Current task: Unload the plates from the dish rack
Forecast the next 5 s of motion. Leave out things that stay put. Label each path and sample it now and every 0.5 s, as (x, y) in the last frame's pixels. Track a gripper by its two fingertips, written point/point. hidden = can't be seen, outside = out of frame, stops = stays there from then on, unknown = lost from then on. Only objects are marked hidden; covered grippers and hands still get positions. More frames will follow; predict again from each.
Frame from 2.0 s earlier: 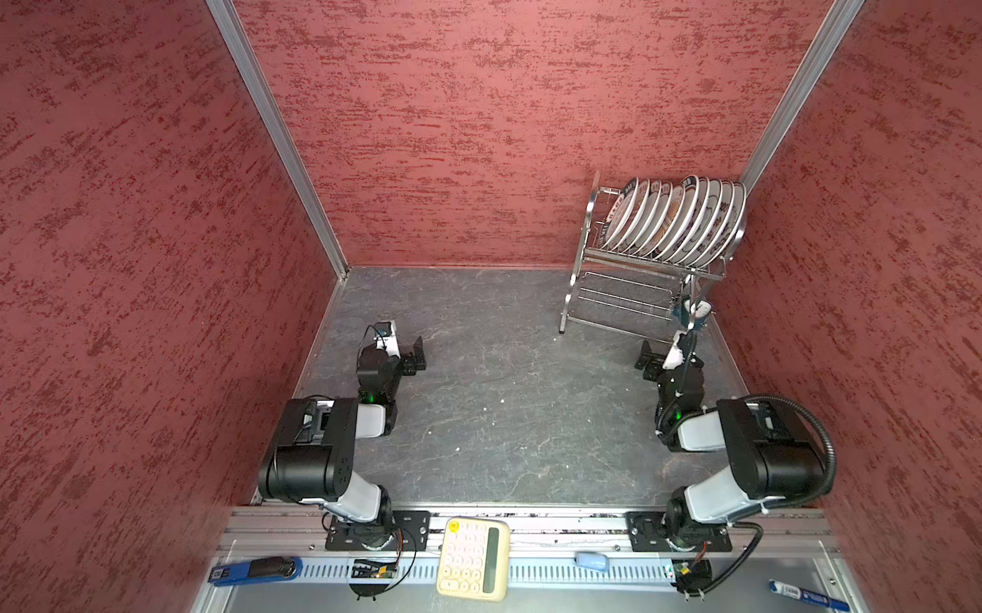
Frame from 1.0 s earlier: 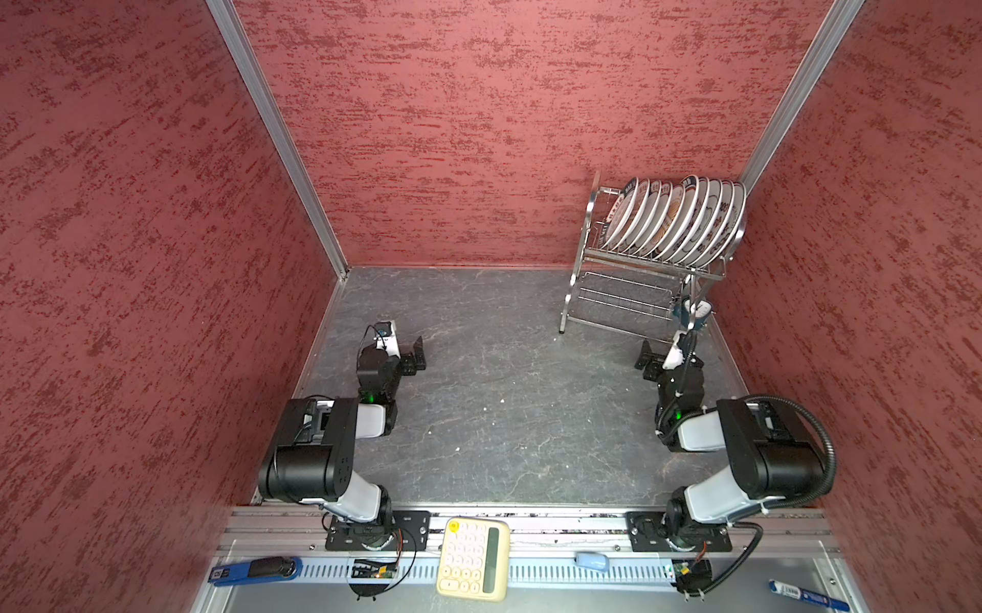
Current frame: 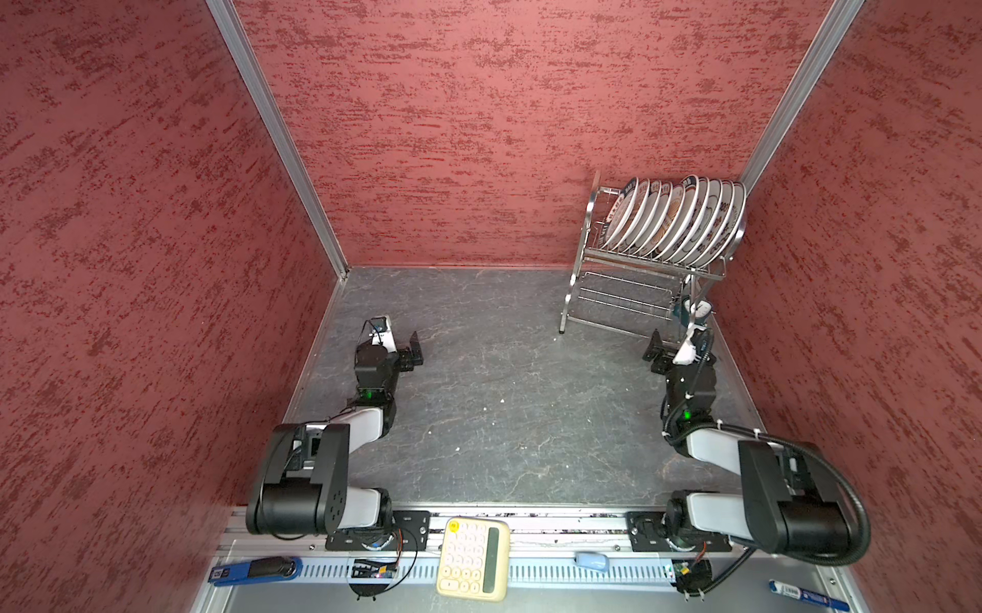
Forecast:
robot's left gripper: (377, 337)/(414, 333) (379, 339)/(417, 332) (405, 342)/(443, 336) (419, 342)/(456, 333) (454, 337)/(488, 335) (496, 329)/(529, 332) (527, 316)/(557, 322) (545, 309)/(574, 315) (555, 292)/(582, 299) (561, 293)/(579, 298) (565, 295)/(573, 297)
robot's right gripper: (657, 331)/(694, 342) (669, 318)/(704, 336) (669, 329)/(703, 349) (665, 326)/(698, 344) (663, 324)/(694, 341) (667, 324)/(688, 335) (677, 331)/(682, 334) stops

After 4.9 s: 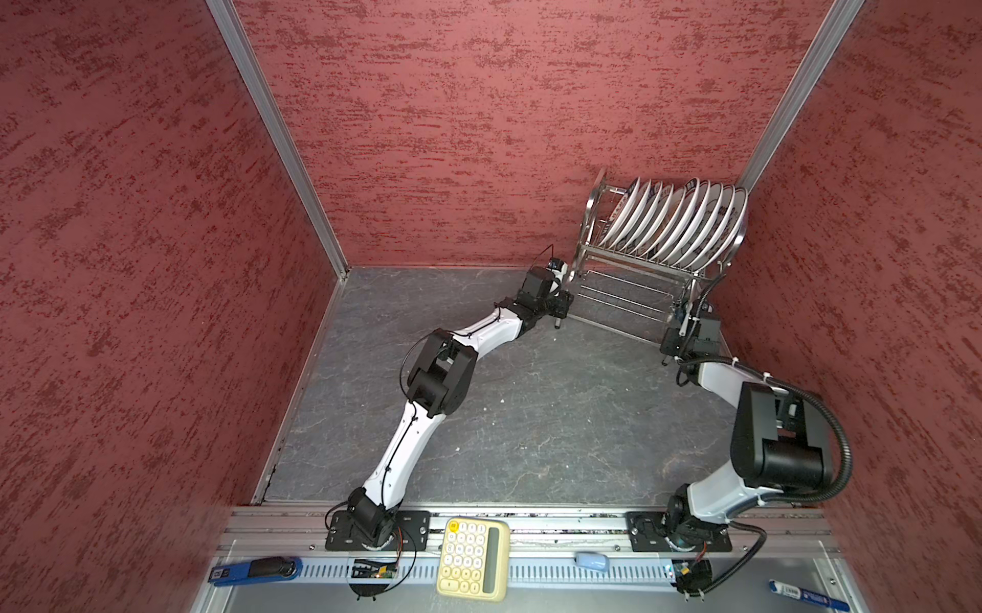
metal dish rack with plates: (655, 257) (654, 257) (644, 259) (632, 261) (605, 261) (551, 265) (518, 272) (485, 278) (462, 283) stops
white plate with green lettered rim: (620, 213) (619, 213) (608, 218) (595, 224) (563, 230) (509, 236) (476, 247) (443, 257) (421, 265) stops
robot's left gripper: (563, 293)/(574, 296) (566, 294)/(571, 296) (562, 299)/(567, 300) (548, 312)/(552, 313) (523, 322)/(528, 323) (482, 336)/(487, 337) (451, 357)/(456, 357) (429, 374)/(434, 373) (425, 381)/(431, 379) (421, 385)/(432, 382) (405, 394)/(437, 383)
robot's right gripper: (671, 336)/(675, 337) (671, 336)/(674, 337) (668, 337)/(672, 338) (657, 339)/(661, 339) (632, 337)/(636, 337) (592, 332)/(596, 332) (557, 332)/(562, 331) (533, 331)/(538, 329) (529, 333)/(534, 331) (523, 333)/(534, 332) (517, 330)/(543, 331)

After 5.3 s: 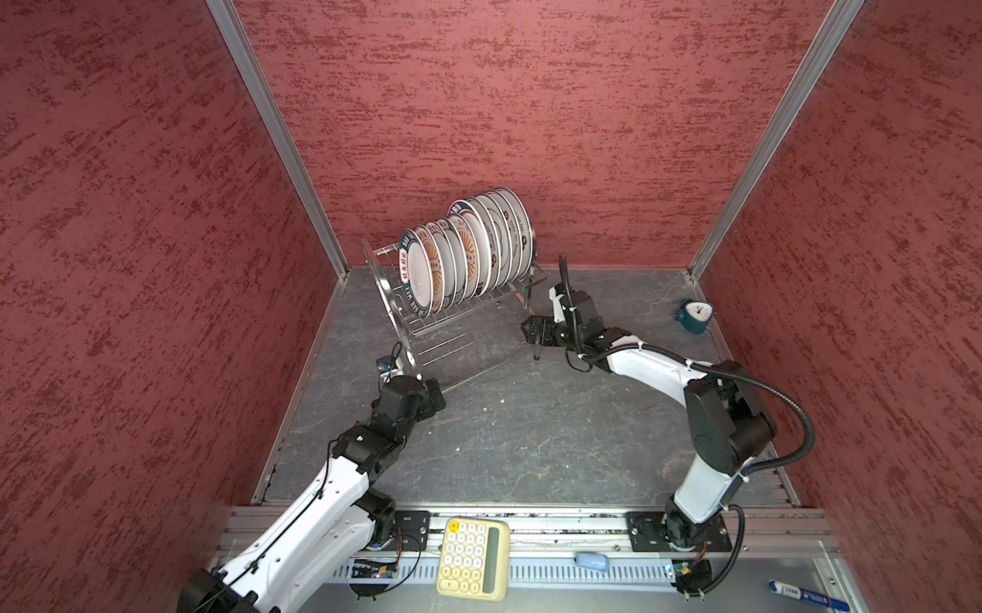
robot's left gripper: (399, 396)/(436, 382) (399, 406)/(436, 390) (399, 415)/(436, 398) (405, 412)/(441, 400) (407, 413)/(443, 401) (409, 411)/(446, 400) (410, 409)/(446, 398) (411, 409)/(447, 398) (410, 409)/(446, 398) (409, 411)/(444, 397) (402, 417)/(437, 397)
robot's right gripper: (523, 326)/(553, 328) (550, 323)/(584, 327) (543, 318)/(579, 314) (467, 329)/(509, 311) (402, 319)/(449, 301) (388, 300)/(433, 287) (394, 291)/(433, 281) (404, 286)/(436, 279) (413, 282)/(435, 277) (416, 280)/(431, 277) (420, 275)/(427, 274)

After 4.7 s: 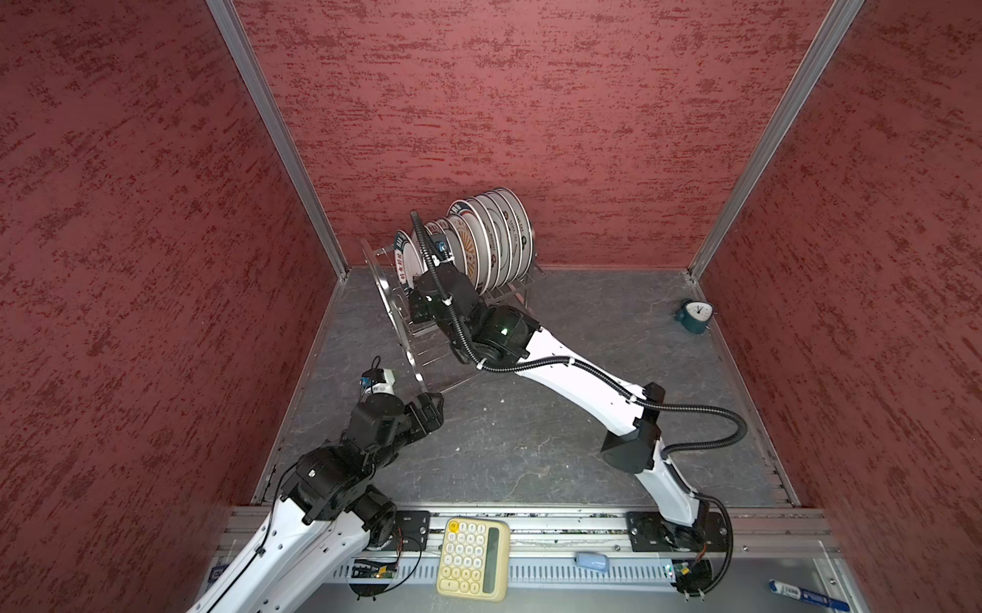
white plate with green lettered rim: (411, 268) (410, 267) (408, 266) (404, 261) (401, 252) (421, 231) (498, 230) (582, 263) (631, 303) (608, 337) (578, 362)
robot's left gripper: (406, 413)/(441, 397) (401, 417)/(435, 397) (401, 417)/(435, 395) (399, 415)/(434, 395) (397, 409)/(434, 394) (409, 405)/(445, 395) (421, 403)/(456, 394) (440, 399)/(474, 394) (470, 401)/(505, 400) (490, 392)/(525, 392) (503, 383)/(534, 383)
robot's right gripper: (417, 277)/(429, 275) (423, 272)/(428, 271) (429, 270)/(431, 270) (418, 270)/(420, 269) (421, 259)/(423, 259) (440, 241)/(442, 241) (512, 237)/(515, 236) (638, 268)/(640, 268) (656, 313)/(658, 314) (626, 342)/(627, 342) (596, 361)/(597, 361)

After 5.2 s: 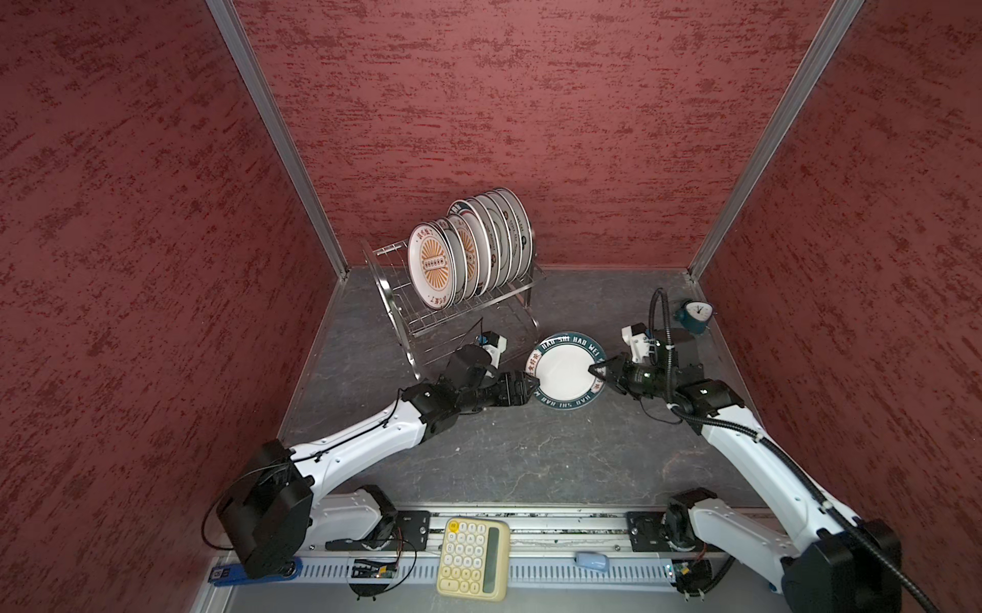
white plate with green lettered rim: (566, 371) (558, 372) (558, 378) (558, 383) (566, 390) (584, 400) (602, 410) (609, 416) (609, 420) stops
robot's left gripper: (511, 383)/(538, 382) (525, 379)/(542, 377) (536, 371)/(538, 371) (538, 376)/(540, 375) (543, 397)/(545, 396) (569, 408)/(572, 407) (588, 409)/(590, 409) (589, 412)/(592, 412) (579, 419)/(593, 418) (568, 426)/(590, 424) (542, 424)/(570, 422)
robot's right gripper: (588, 370)/(589, 370) (580, 371)/(581, 372) (580, 367)/(581, 368) (577, 368)/(586, 379) (620, 338)/(650, 359) (630, 328)/(664, 349) (630, 325)/(663, 345) (633, 321)/(667, 341) (633, 322)/(667, 341) (633, 324)/(668, 342) (633, 314)/(672, 328)

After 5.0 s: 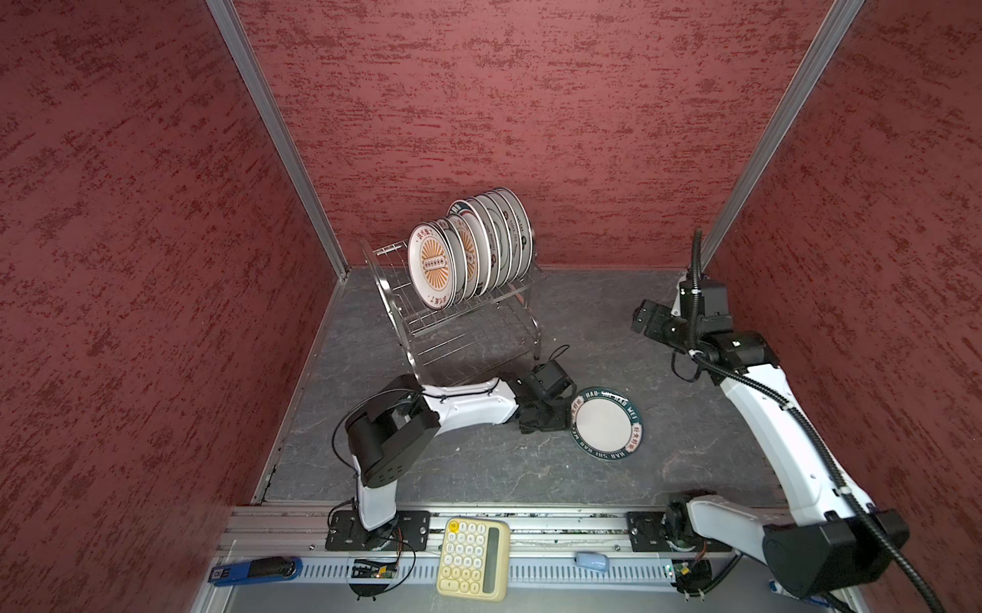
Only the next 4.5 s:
robot's left gripper: (542, 424)/(570, 422) (497, 423)/(534, 417) (470, 427)/(508, 418) (460, 425)/(496, 415) (449, 426)/(484, 413) stops
robot's right gripper: (633, 314)/(672, 328) (548, 296)/(593, 293) (478, 304)/(522, 293) (458, 266)/(487, 261) (461, 253)/(481, 251) stops

